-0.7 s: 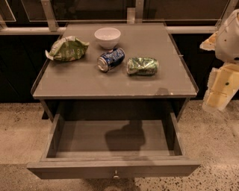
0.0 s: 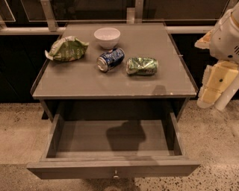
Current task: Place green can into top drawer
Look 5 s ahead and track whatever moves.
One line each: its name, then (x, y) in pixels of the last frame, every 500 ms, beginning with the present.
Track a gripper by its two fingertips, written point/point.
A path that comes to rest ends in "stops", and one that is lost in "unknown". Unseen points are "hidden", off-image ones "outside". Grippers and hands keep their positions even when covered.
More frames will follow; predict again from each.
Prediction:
robot gripper with yellow fingers: (203, 105)/(196, 45) (192, 97)/(184, 44) (183, 90)/(177, 43) (167, 81)/(165, 37) (162, 79)/(162, 35) (160, 79)/(161, 37) (154, 78)/(155, 40) (150, 80)/(151, 45) (147, 81)/(148, 50) (145, 79)/(147, 56) (145, 77)/(147, 57)

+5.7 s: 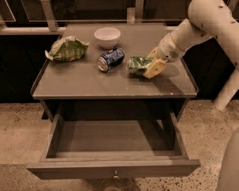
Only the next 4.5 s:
green can: (143, 66) (146, 73) (149, 81) (151, 89) (151, 100) (152, 112) (152, 126) (149, 131) (148, 134) (149, 136)
robot gripper with yellow fingers: (146, 76)/(148, 57) (150, 84)/(152, 65) (154, 93)/(156, 72) (156, 103)/(159, 81) (156, 114)/(159, 92) (156, 126)/(160, 105) (155, 141)/(161, 121) (152, 145)/(158, 127) (151, 147)/(157, 130) (151, 147)/(157, 131)

